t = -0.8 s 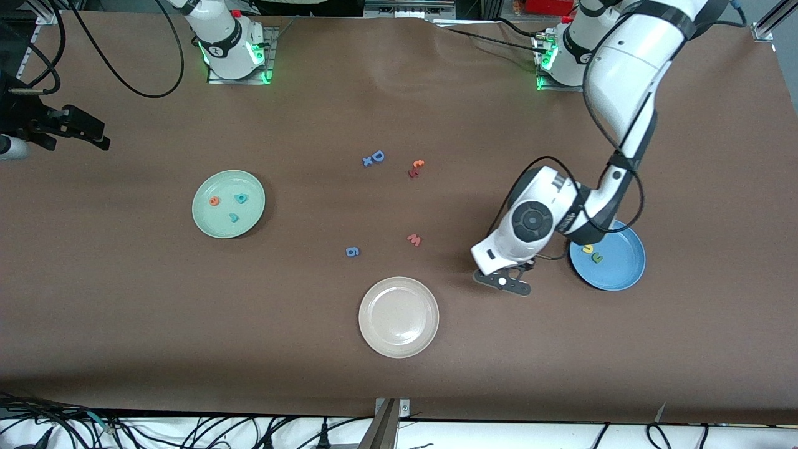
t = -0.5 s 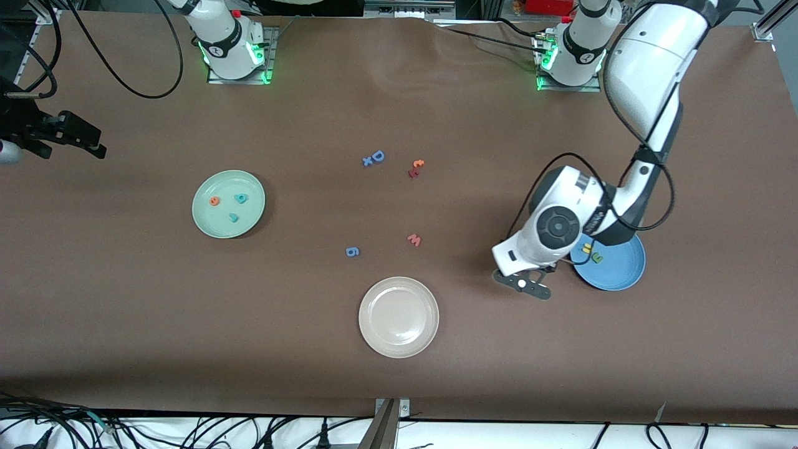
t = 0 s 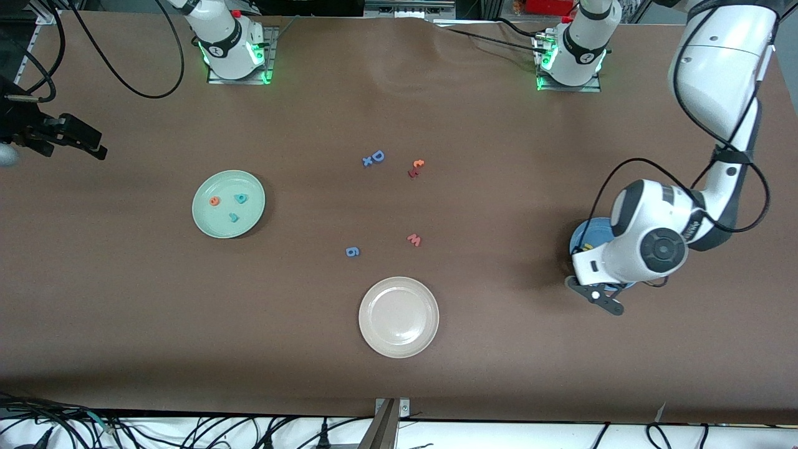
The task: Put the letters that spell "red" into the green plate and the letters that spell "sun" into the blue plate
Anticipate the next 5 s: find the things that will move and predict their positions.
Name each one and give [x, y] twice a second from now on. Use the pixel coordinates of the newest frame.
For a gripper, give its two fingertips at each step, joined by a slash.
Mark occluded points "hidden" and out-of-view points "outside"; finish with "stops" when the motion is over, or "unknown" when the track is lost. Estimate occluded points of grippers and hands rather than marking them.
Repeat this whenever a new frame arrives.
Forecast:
small yellow letter: hidden [586, 249] [605, 253] stops
robot's left gripper: [579, 266]/[591, 273] [595, 257]/[606, 264] [607, 255]/[617, 262] [603, 252]/[623, 265] [608, 245]/[637, 262] [652, 204]/[697, 224] [665, 193]/[714, 212] [662, 192]/[711, 211] [655, 188]/[705, 208] [652, 173]/[703, 192] [649, 171]/[699, 188]

